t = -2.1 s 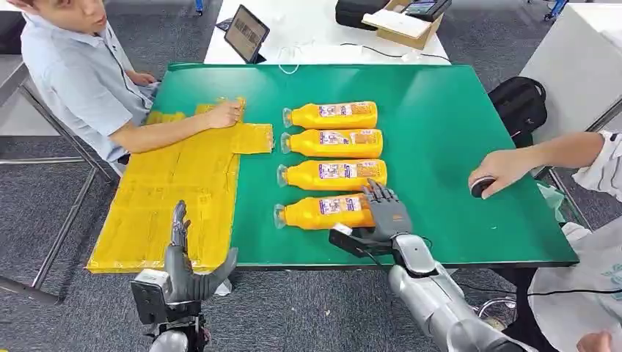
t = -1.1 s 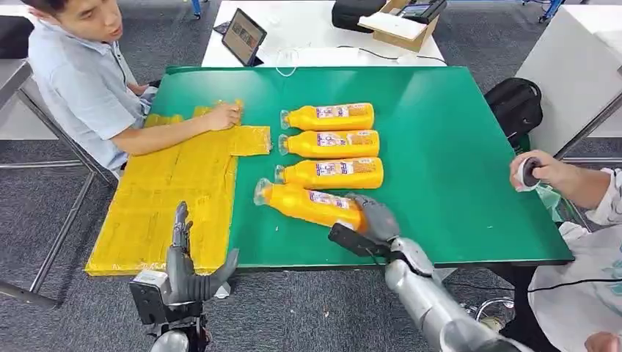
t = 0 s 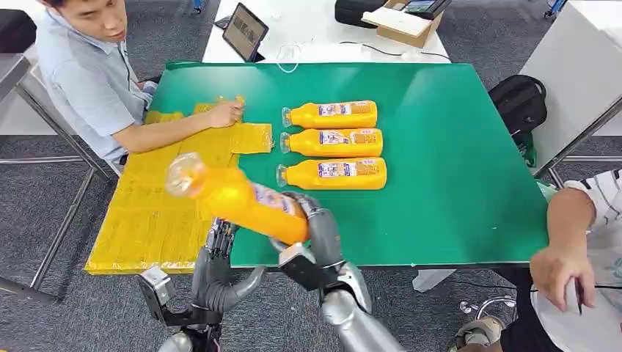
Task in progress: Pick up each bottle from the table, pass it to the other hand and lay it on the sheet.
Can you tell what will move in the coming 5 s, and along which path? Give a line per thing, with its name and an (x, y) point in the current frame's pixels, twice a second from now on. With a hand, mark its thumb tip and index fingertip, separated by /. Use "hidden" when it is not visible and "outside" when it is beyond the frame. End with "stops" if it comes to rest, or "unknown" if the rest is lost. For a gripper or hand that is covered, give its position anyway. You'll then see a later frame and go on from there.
orange detergent bottle: (244, 203) (214, 216) (196, 226) (188, 225) (210, 202) (218, 191) (214, 186) (207, 200) stops
orange detergent bottle: (333, 174) (333, 174) (333, 174) (333, 174) (333, 174) (333, 174) (333, 174) (333, 174) (333, 174) (335, 175) (343, 198)
black and white handheld controller: (573, 295) (589, 305) (582, 295) (587, 270) (579, 226) (573, 213) (572, 212) (568, 210) (568, 212) (568, 211) (556, 188)
left robot hand: (262, 269)/(231, 223) (265, 255)/(227, 218) (252, 253)/(230, 209) (243, 250)/(227, 206) (247, 231)/(191, 216) (228, 221)/(191, 186) (202, 215)/(192, 174) (187, 224)/(192, 181) (189, 230)/(200, 178) (194, 218)/(191, 162) (198, 194)/(167, 132)
right robot hand: (275, 243)/(284, 193) (252, 258)/(259, 202) (239, 274)/(248, 208) (229, 285)/(241, 212) (234, 283)/(245, 204) (275, 267)/(297, 180) (307, 257)/(332, 177) (316, 254)/(341, 178) (313, 258)/(334, 183) (307, 263)/(327, 187) (295, 272)/(312, 193)
left person's working hand: (233, 102)/(243, 115) (233, 102)/(243, 115) (233, 102)/(243, 115) (233, 102)/(242, 115) (233, 102)/(244, 115) (232, 102)/(242, 115) (233, 102)/(243, 115) (232, 102)/(242, 115) (228, 96)/(237, 108) (276, 148)/(283, 160) (294, 182)/(302, 198)
right person's controller hand: (591, 305)/(563, 309) (608, 316)/(576, 318) (604, 308)/(567, 307) (610, 282)/(570, 281) (599, 234)/(558, 236) (586, 222)/(550, 220) (585, 222)/(551, 221) (581, 219)/(547, 220) (581, 220)/(546, 222) (580, 218)/(546, 220) (563, 196)/(537, 190)
right person's other hand: outside outside outside outside outside (519, 314)/(496, 336) (509, 322)/(479, 339) (515, 318)/(481, 335) (550, 305)/(507, 311) (584, 297)/(548, 315) outside

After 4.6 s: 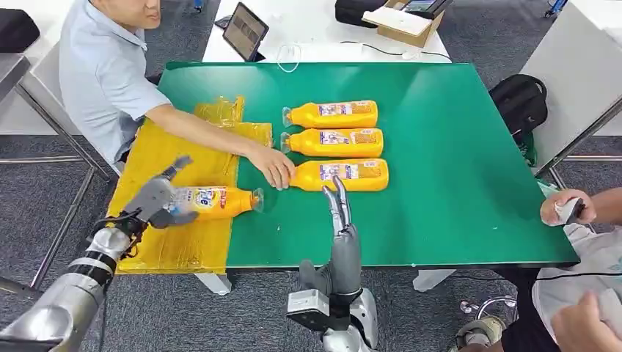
orange detergent bottle: (205, 203) (205, 203) (202, 202) (194, 109) (198, 106) stops
orange detergent bottle: (335, 175) (344, 204) (348, 214) (348, 214) (348, 214) (348, 211) (348, 207) (348, 205) (342, 202) (322, 195) (291, 186)
black and white handheld controller: (568, 211) (553, 182) (542, 167) (512, 168) (503, 184) (491, 179) (478, 174) (474, 180) (503, 167) (529, 195) (552, 251)
left robot hand: (195, 215)/(188, 159) (198, 189)/(162, 126) (187, 188)/(127, 131) (194, 215)/(134, 162) (218, 225)/(170, 168) (224, 222)/(179, 168) (231, 219)/(188, 168) (234, 217)/(194, 168) (236, 214)/(197, 165) (245, 234)/(208, 177) (257, 268)/(225, 199)
right robot hand: (305, 264)/(326, 188) (293, 275)/(308, 194) (299, 257)/(327, 197) (344, 266)/(359, 215) (354, 253)/(354, 203) (353, 241)/(361, 192) (352, 230)/(369, 181) (358, 223)/(376, 185) (363, 223)/(373, 186) (344, 222)/(353, 182) (309, 220)/(322, 175)
left person's working hand: (288, 161)/(294, 174) (296, 187)/(304, 204) (239, 193)/(249, 209) (229, 98)/(225, 114) (228, 134)/(233, 145) stops
right person's controller hand: (580, 218)/(546, 219) (559, 190)/(534, 183) (542, 177)/(523, 163) (511, 180)/(494, 166) (504, 195)/(485, 184) (491, 189)/(474, 179) (478, 183)/(464, 173) (476, 190)/(462, 179) (508, 167)/(491, 174) (538, 194)/(517, 206) (567, 254)/(541, 263)

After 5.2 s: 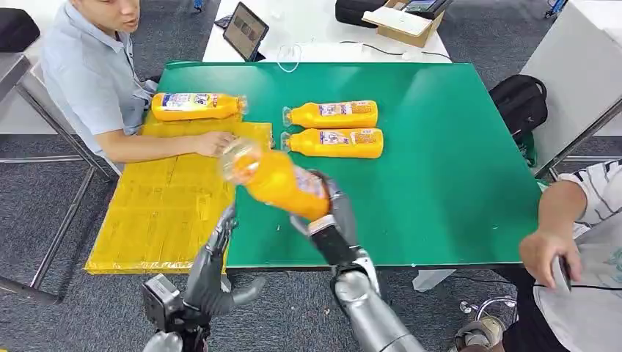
orange detergent bottle: (279, 182) (216, 228) (211, 226) (213, 228) (191, 212) (197, 202) (212, 196) (216, 205) stops
orange detergent bottle: (333, 143) (333, 143) (333, 143) (333, 143) (333, 143) (333, 143) (333, 143) (333, 143) (333, 143) (333, 143) (355, 200)
black and white handheld controller: (561, 273) (576, 300) (568, 292) (569, 234) (568, 197) (568, 191) (568, 192) (564, 195) (561, 172) (558, 143) (513, 148)
left robot hand: (262, 282)/(232, 208) (255, 254)/(218, 187) (246, 244)/(223, 190) (242, 241)/(216, 200) (222, 226)/(169, 212) (216, 220)/(184, 198) (216, 217)/(217, 179) (224, 228)/(236, 181) (229, 202)/(218, 149) (232, 166)/(192, 107) (181, 213)/(102, 170)
right robot hand: (294, 220)/(309, 172) (256, 257)/(253, 204) (245, 273)/(243, 213) (241, 293)/(254, 229) (266, 299)/(284, 222) (297, 285)/(320, 206) (329, 266)/(356, 189) (335, 258)/(361, 185) (325, 262)/(352, 189) (313, 268)/(342, 193) (348, 253)/(382, 202)
left person's working hand: (230, 134)/(235, 145) (230, 134)/(234, 145) (230, 134)/(234, 145) (230, 134)/(235, 145) (230, 134)/(235, 145) (231, 134)/(236, 145) (231, 134)/(236, 145) (231, 134)/(236, 145) (259, 132)/(263, 147) (294, 130)/(295, 149) (312, 193)/(317, 210)
right person's controller hand: (578, 278)/(551, 286) (594, 312)/(568, 316) (590, 300)/(555, 303) (597, 242)/(555, 247) (585, 204)/(548, 205) (582, 199)/(547, 199) (582, 199)/(547, 200) (578, 202)/(543, 203) (571, 179)/(541, 177) (563, 151)/(540, 144) (514, 158)/(497, 146)
right person's other hand: outside outside outside outside (573, 287)/(543, 300) (546, 276)/(514, 289) (511, 261)/(478, 275) (576, 242)/(529, 243) outside outside outside

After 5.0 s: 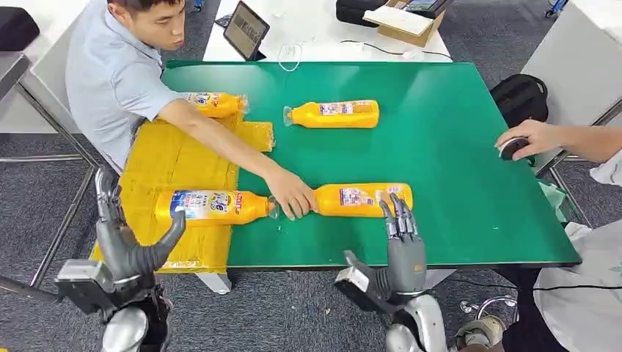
orange detergent bottle: (216, 207) (216, 207) (205, 173) (198, 137) (198, 128) stops
orange detergent bottle: (355, 200) (354, 204) (354, 202) (352, 198) (351, 197) (351, 195) (340, 184) (333, 166) (301, 175) (235, 208) (211, 221)
black and white handheld controller: (513, 148) (482, 165) (472, 169) (464, 172) (458, 176) (464, 178) (502, 165) (552, 163) (586, 244) (608, 283) (604, 279)
left robot hand: (181, 213)/(102, 170) (191, 215)/(114, 169) (202, 210)/(132, 164) (209, 207)/(144, 161) (213, 207)/(153, 160) (215, 208)/(158, 161) (220, 215)/(166, 166) (230, 231)/(184, 179) (251, 252)/(219, 192) (257, 252)/(227, 182) (256, 248)/(232, 189)
right robot hand: (348, 253)/(382, 202) (366, 243)/(384, 191) (366, 230)/(381, 180) (362, 219)/(378, 170) (362, 215)/(376, 172) (367, 215)/(377, 179) (358, 214)/(368, 178) (342, 206)/(362, 172) (305, 216)/(332, 176) (262, 252)/(270, 198) (250, 268)/(245, 205)
left person's working hand: (312, 193)/(317, 210) (285, 190)/(287, 213) (245, 159)/(247, 181) (214, 152)/(217, 168) (215, 159)/(218, 172) (225, 160)/(228, 172) stops
right person's controller hand: (514, 158)/(497, 146) (484, 177)/(465, 164) (473, 182)/(454, 168) (465, 183)/(449, 170) (459, 187)/(445, 174) (467, 187)/(452, 178) (513, 168)/(487, 169) (570, 158)/(535, 174) (601, 248)/(574, 262) (620, 287)/(600, 303) (620, 277)/(597, 296)

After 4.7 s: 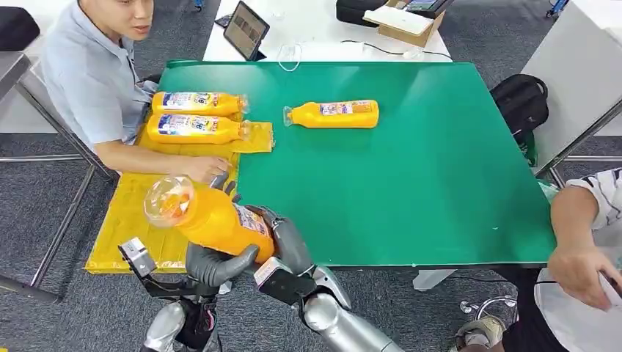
orange detergent bottle: (211, 221) (212, 222) (207, 198) (184, 169) (203, 185) (210, 196) (209, 204) stops
orange detergent bottle: (332, 115) (332, 115) (332, 115) (332, 115) (332, 115) (332, 115) (332, 115) (332, 115) (332, 115) (332, 115) (348, 178)
black and white handheld controller: (610, 286) (601, 274) (605, 256) (587, 237) (580, 229) (574, 226) (569, 226) (566, 215) (564, 195) (537, 142) (517, 150)
left robot hand: (256, 249)/(224, 175) (257, 248)/(238, 198) (238, 215)/(191, 194) (208, 192)/(158, 171) (204, 209)/(198, 170) (202, 219)/(214, 175) (203, 228)/(219, 181) (210, 222)/(225, 171) (220, 206)/(229, 152) (220, 187)/(219, 124) (206, 215)/(164, 159)
right robot hand: (249, 266)/(247, 207) (251, 268)/(243, 203) (229, 281)/(246, 203) (243, 273)/(255, 192) (255, 271)/(263, 189) (262, 271)/(265, 192) (264, 270)/(265, 195) (263, 271)/(265, 196) (260, 274)/(262, 199) (249, 282)/(260, 201) (327, 259)/(340, 199)
left person's working hand: (225, 160)/(229, 171) (225, 160)/(229, 171) (223, 160)/(226, 171) (160, 131)/(165, 144) (134, 151)/(135, 165) (125, 160)/(125, 174) (127, 160)/(127, 174) (137, 146)/(138, 159) (153, 122)/(155, 135) (297, 102)/(293, 117) (306, 171)/(308, 185)
left person's resting hand: outside outside outside outside (139, 78)/(145, 86) (142, 77)/(149, 84) (148, 76)/(156, 82) (151, 77)/(158, 83) (151, 78)/(158, 84) outside outside
right person's controller hand: (621, 288)/(605, 307) (619, 269)/(591, 289) (614, 245)/(589, 271) (612, 239)/(572, 255) (611, 231)/(568, 246) (607, 226)/(561, 241) (602, 227)/(556, 241) (595, 218)/(552, 229) (588, 200)/(546, 208) (545, 149)/(525, 139) (523, 161)/(502, 147)
right person's other hand: outside outside outside (579, 340)/(573, 350) (553, 308)/(528, 320) (537, 296)/(505, 311) (542, 294)/(507, 310) (568, 297)/(540, 313) (603, 305)/(587, 321) outside outside

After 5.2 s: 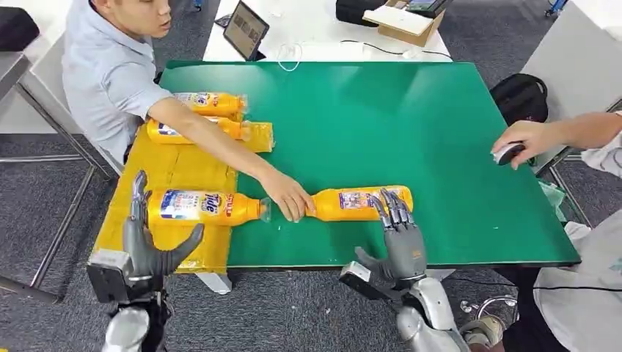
orange detergent bottle: (208, 208) (208, 208) (208, 208) (201, 197) (184, 168) (177, 156) stops
orange detergent bottle: (354, 203) (350, 211) (352, 207) (351, 204) (345, 200) (329, 197) (304, 194) (264, 205) (225, 223) stops
black and white handheld controller: (508, 153) (475, 170) (470, 180) (471, 184) (483, 180) (511, 193) (549, 219) (579, 259) (595, 298) (581, 288) (567, 266)
left robot hand: (201, 227)/(142, 173) (217, 229)/(160, 174) (226, 229)/(176, 172) (232, 229)/(186, 171) (231, 229)/(186, 172) (236, 239)/(196, 181) (245, 256)/(213, 193) (248, 258)/(223, 190) (249, 250)/(232, 181) (259, 249)/(248, 194) (259, 247)/(243, 201)
right robot hand: (358, 250)/(371, 197) (373, 238)/(376, 190) (374, 232)/(379, 182) (375, 226)/(378, 180) (376, 221)/(372, 184) (358, 223)/(356, 186) (327, 229)/(334, 187) (287, 246)/(297, 199) (249, 268)/(259, 216) (248, 273)/(254, 213) (243, 276)/(253, 205)
left person's working hand: (310, 198)/(314, 213) (304, 201)/(307, 219) (300, 193)/(303, 215) (270, 180)/(274, 204) (202, 160)/(206, 184) (163, 147)/(167, 166) (142, 139)/(146, 149) (134, 138)/(138, 144) stops
right person's controller hand: (514, 165)/(493, 151) (481, 183)/(460, 170) (475, 191)/(456, 180) (477, 193)/(459, 185) (491, 186)/(471, 182) (523, 198)/(500, 201) (566, 222)/(541, 234) (598, 264)/(571, 276) (615, 305)/(586, 313) (604, 292)/(569, 301) (595, 270)/(553, 274)

